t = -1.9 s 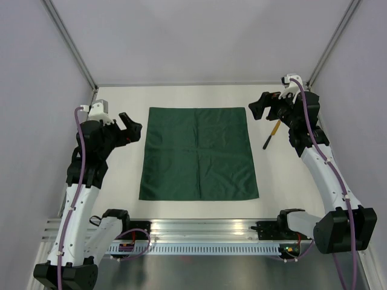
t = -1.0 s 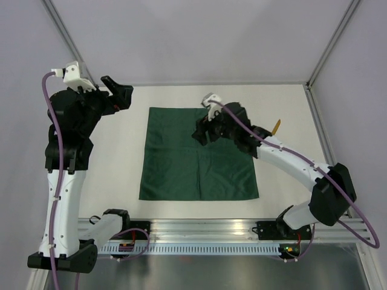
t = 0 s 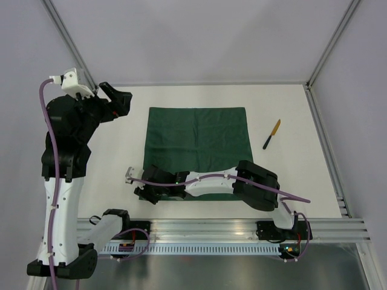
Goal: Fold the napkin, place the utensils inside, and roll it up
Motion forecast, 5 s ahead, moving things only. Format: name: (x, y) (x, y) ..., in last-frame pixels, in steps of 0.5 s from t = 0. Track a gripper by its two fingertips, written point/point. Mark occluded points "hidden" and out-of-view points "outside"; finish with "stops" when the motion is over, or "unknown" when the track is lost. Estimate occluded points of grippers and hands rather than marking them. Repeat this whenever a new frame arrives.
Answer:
dark green napkin: (198, 155) (198, 155) (198, 155) (198, 155) (198, 155) (198, 155) (201, 153) (204, 151) (208, 148) (213, 144) (217, 141)
robot's left gripper: (108, 99)/(130, 93) (105, 104)/(127, 98) (106, 108)/(128, 102) (106, 110)/(128, 103) (107, 111)/(128, 105) (107, 112)/(128, 106) (109, 114)/(130, 108) (113, 112)/(134, 106) (116, 110)/(136, 104) (120, 110)/(140, 105) (123, 110)/(142, 105)
robot's right gripper: (144, 198)/(146, 191) (138, 200)/(141, 192) (140, 199)/(143, 191) (141, 195)/(141, 195) (142, 195)/(142, 195) (139, 190)/(139, 190) (147, 169)/(147, 169) (172, 150)/(172, 150) (191, 132)/(191, 132) (209, 119)/(209, 119) (222, 113)/(222, 113)

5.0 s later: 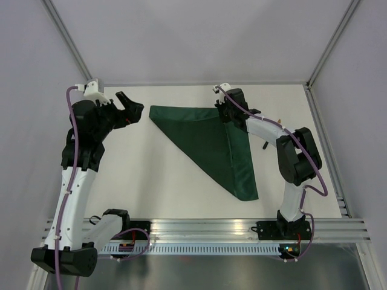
robot's right gripper: (221, 114)/(221, 114) (230, 110)/(230, 110) (236, 109)/(236, 109) (239, 108)/(239, 108) (241, 105)/(241, 105) (243, 104)/(243, 104) (243, 102)/(243, 102) (244, 102)/(244, 102) (245, 103)/(245, 103) (245, 105)/(253, 104) (266, 125)/(275, 125)

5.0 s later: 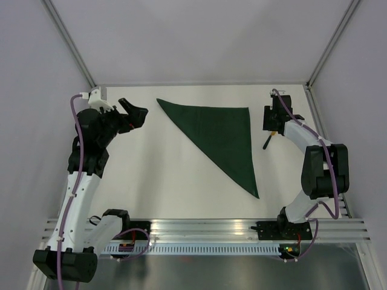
knife with orange blade and dark handle: (272, 134) (272, 134) (270, 133) (267, 131) (267, 130) (266, 130) (263, 127) (238, 123) (218, 130) (207, 137) (203, 142)
robot's right gripper: (266, 126)/(274, 126) (265, 139)/(273, 139) (268, 138)/(272, 139) (267, 135)/(268, 135) (268, 135)/(269, 135) (266, 137)/(267, 137) (266, 132)/(267, 131) (242, 130)/(242, 129) (214, 138)/(215, 137) (212, 142)/(212, 141) (208, 147)/(209, 147)

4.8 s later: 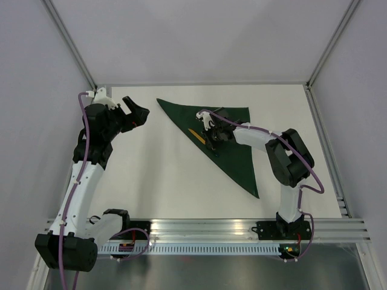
robot's left gripper: (130, 117)/(147, 110) (130, 117)/(147, 110) (131, 119)/(148, 112) (131, 119)/(148, 113) (131, 120)/(148, 113) (131, 120)/(148, 113) (132, 120)/(148, 113) (133, 120)/(150, 114) (171, 125)/(189, 127) (224, 167)/(236, 181) (242, 186)/(249, 201)
robot's right gripper: (208, 146)/(209, 146) (207, 148)/(208, 147) (205, 149)/(206, 149) (205, 149)/(206, 148) (205, 148)/(206, 148) (205, 148)/(206, 147) (205, 148)/(207, 146) (206, 146)/(210, 143) (224, 115)/(229, 114) (256, 104)/(262, 104) (262, 107)/(267, 108)

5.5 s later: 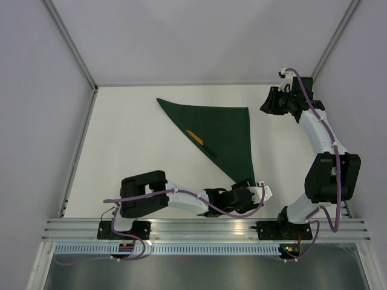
dark green napkin: (220, 137) (220, 137) (220, 137) (220, 136) (219, 134) (217, 131) (216, 129) stops
robot's left gripper: (248, 186)/(254, 199) (250, 188)/(256, 200) (254, 190)/(256, 196) (256, 191)/(256, 191) (252, 169)/(252, 169) (226, 145)/(226, 145) (208, 133)/(208, 133) (199, 128)/(199, 128) (195, 127)/(195, 127) (193, 129)/(193, 129) (192, 129)/(192, 129)

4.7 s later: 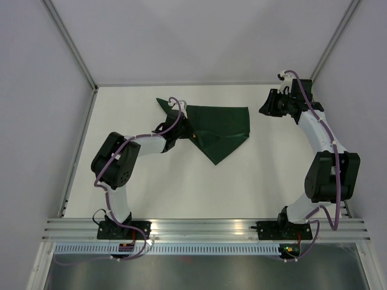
robot's left gripper: (193, 130)/(193, 130) (192, 129)/(192, 129) (188, 129)/(193, 128) (182, 128)/(191, 127) (157, 106)/(165, 102) (154, 107)/(160, 102) (157, 105)/(162, 101) (160, 103)/(161, 102) (166, 102)/(166, 102) (175, 98)/(175, 98) (197, 106)/(197, 106)
robot's right gripper: (261, 110)/(264, 110) (260, 110)/(264, 111) (260, 110)/(264, 111) (260, 110)/(264, 111) (260, 110)/(264, 111) (259, 111)/(262, 111) (259, 112)/(262, 112) (259, 112)/(262, 112) (259, 112)/(262, 113) (258, 112)/(261, 113) (254, 114)/(256, 114)

